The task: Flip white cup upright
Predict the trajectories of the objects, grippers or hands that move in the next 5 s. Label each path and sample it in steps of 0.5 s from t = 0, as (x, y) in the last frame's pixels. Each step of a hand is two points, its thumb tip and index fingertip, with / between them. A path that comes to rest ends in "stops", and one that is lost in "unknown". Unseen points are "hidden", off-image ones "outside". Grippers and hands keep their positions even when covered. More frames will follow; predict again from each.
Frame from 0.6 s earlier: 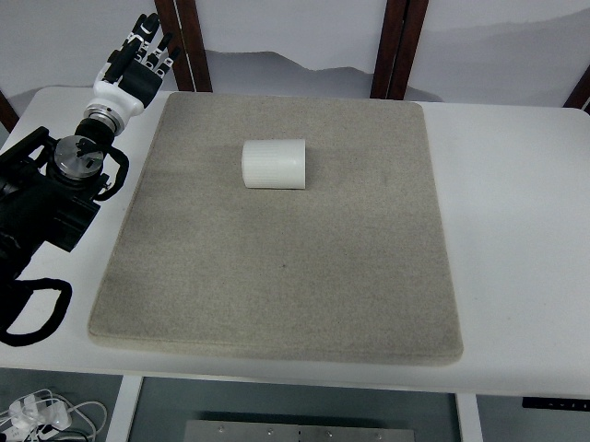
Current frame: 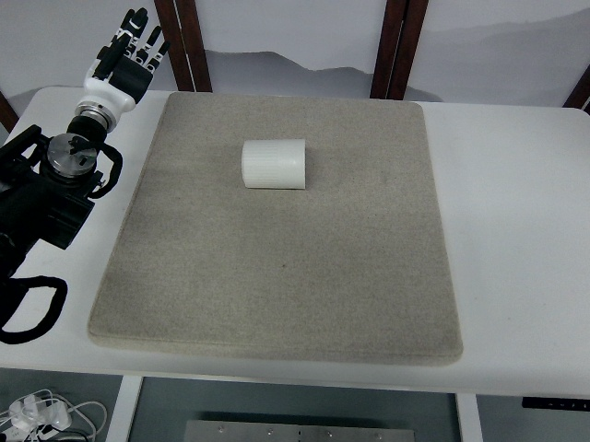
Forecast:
white cup: (274, 164) (274, 164) (274, 164) (274, 164) (274, 164) (274, 164) (274, 164) (274, 164) (270, 162) (281, 141) (298, 109)
black and white five-fingered robot hand: (126, 37)/(131, 11) (177, 59)/(182, 20) (227, 81)/(232, 28) (267, 104)/(275, 41) (260, 137)/(281, 76) (253, 170)/(287, 110) (277, 185)/(311, 128) (287, 192)/(320, 140) (282, 190)/(313, 143) (297, 167)/(321, 117) (315, 123)/(327, 71)

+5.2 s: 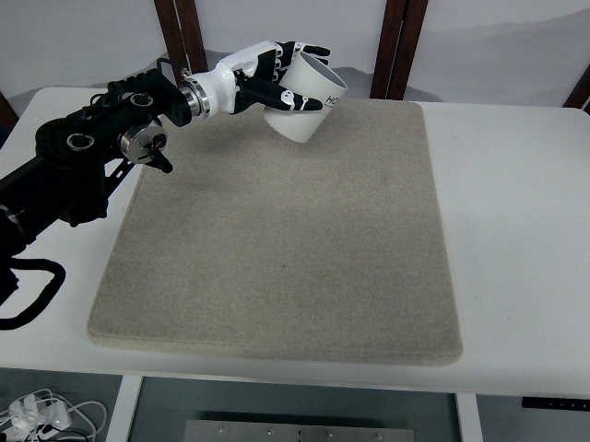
white cup: (304, 97) (277, 104) (251, 112) (243, 136) (253, 155) (253, 158) (253, 161) stops
black and white five-fingered robot hand: (322, 106)/(329, 52) (290, 111)/(293, 56) (259, 117)/(257, 61) (254, 140)/(249, 88) (265, 160)/(261, 110) (236, 129)/(230, 73) (207, 98)/(198, 36) (176, 63)/(160, 6) (142, 22)/(112, 0) (132, 24)/(113, 10) (139, 51)/(141, 26)

